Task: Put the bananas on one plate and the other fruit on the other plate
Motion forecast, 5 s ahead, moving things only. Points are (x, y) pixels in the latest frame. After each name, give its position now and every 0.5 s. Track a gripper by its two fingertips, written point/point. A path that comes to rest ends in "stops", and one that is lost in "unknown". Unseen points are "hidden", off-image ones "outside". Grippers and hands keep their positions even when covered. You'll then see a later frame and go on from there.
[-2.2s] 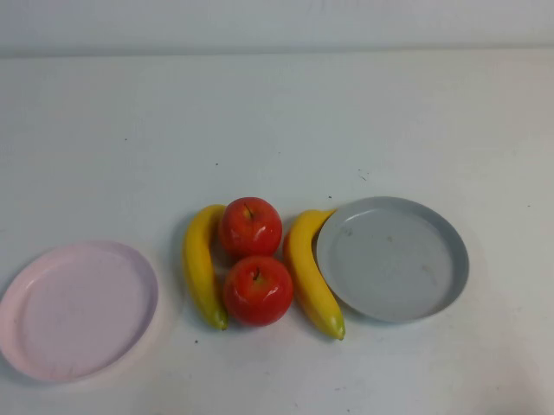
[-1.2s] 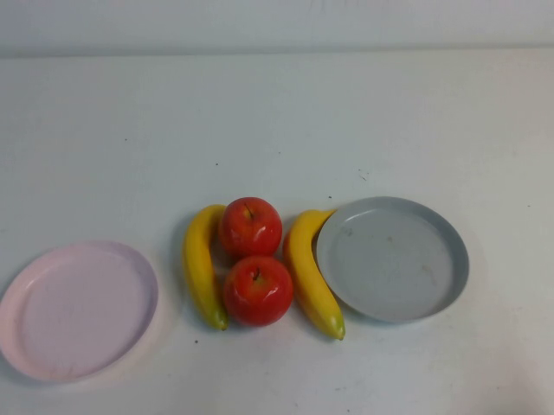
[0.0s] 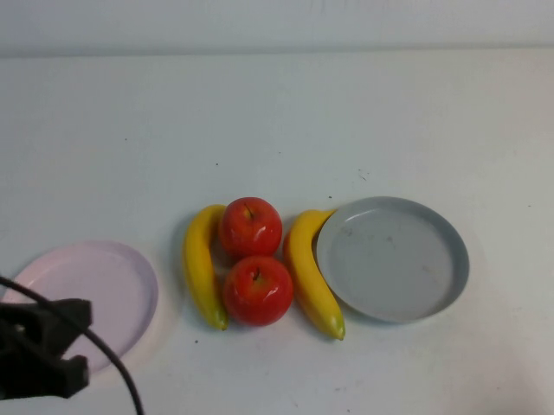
red apple: (258, 290) (258, 290) (258, 290) (259, 289) (260, 288) (263, 286) (267, 289) (210, 255) (142, 264) (85, 286) (75, 300)
robot's left gripper: (73, 312)/(74, 312) (204, 260)/(205, 261) (232, 251)/(247, 283) (266, 259)/(283, 317) (253, 252)/(277, 302) (250, 257)/(276, 304) (254, 261)/(277, 302) (213, 210)/(251, 243) (66, 248)/(116, 261) (63, 254)/(117, 265) (43, 221)/(105, 229)

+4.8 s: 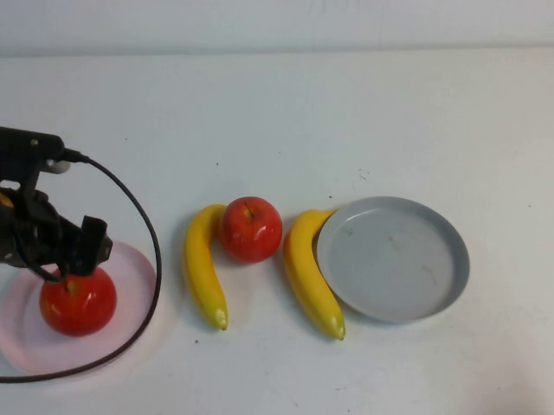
red apple: (250, 229) (250, 229) (250, 229) (250, 229) (250, 229) (251, 224) (253, 210) (227, 210) (90, 262) (26, 291) (12, 301)
robot's left gripper: (48, 236)/(107, 249) (137, 195)/(189, 225) (207, 184)/(252, 213) (233, 197)/(273, 228) (232, 197)/(274, 224) (232, 211)/(271, 238) (234, 212)/(267, 235) (208, 188)/(247, 214) (72, 238)/(125, 263) outside/(26, 342) outside/(40, 303)

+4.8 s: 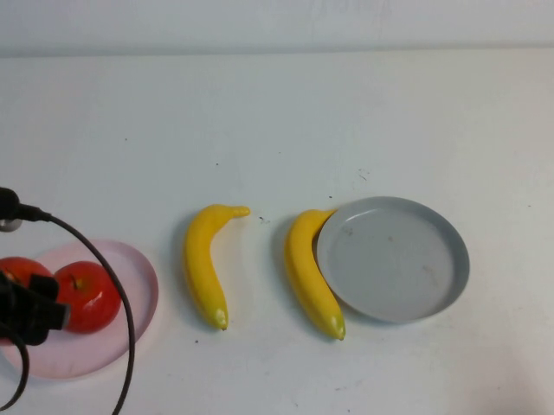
red apple: (84, 297) (84, 297) (105, 280) (97, 283) stops
red apple: (16, 300) (4, 303) (29, 307) (29, 325) stops
robot's left gripper: outside/(41, 300) outside/(26, 295) outside/(53, 298) outside/(46, 291) outside outside outside outside outside outside outside

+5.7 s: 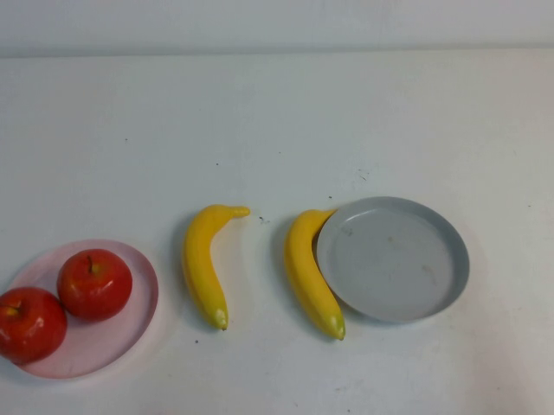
yellow banana: (309, 272) (309, 272) (309, 272) (309, 272) (309, 272) (307, 272) (303, 270) (299, 265) (307, 226) (337, 216) (375, 241)
robot's right gripper: outside outside (547, 264)/(548, 264) (376, 258)/(376, 258) (300, 245)/(327, 235) (281, 253)/(309, 244) (276, 263)/(304, 255) (271, 271)/(297, 263) (265, 222)/(288, 214) (364, 182)/(390, 176) (394, 230)/(419, 228)

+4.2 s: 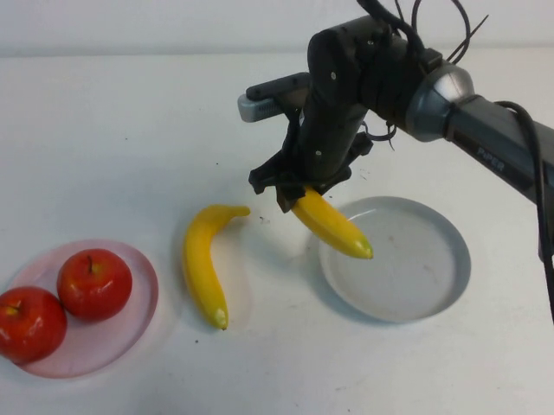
yellow banana: (314, 201) (352, 226) (391, 251) (397, 253) stops
yellow banana: (204, 260) (204, 260) (204, 260) (204, 260) (204, 260) (204, 260) (216, 242) (243, 173) (350, 160) (355, 242) (362, 255)
robot's right gripper: (287, 202)/(310, 194) (412, 216)/(438, 214) (384, 232)/(413, 229) (356, 216)/(390, 214) (215, 250)/(250, 237) (186, 269)/(219, 256) (199, 277)/(222, 266) (215, 161)/(242, 151) (333, 185)/(361, 174) (335, 261)/(359, 249) (331, 263)/(363, 248)

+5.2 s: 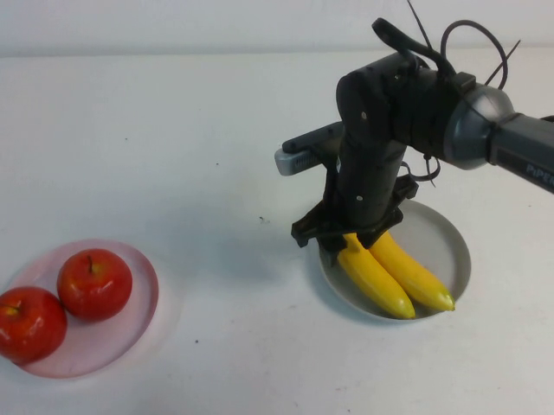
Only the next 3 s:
robot's right gripper: (329, 257)/(360, 243) (355, 171)/(363, 168) (480, 248)/(484, 245) (523, 332)/(523, 331) outside outside outside

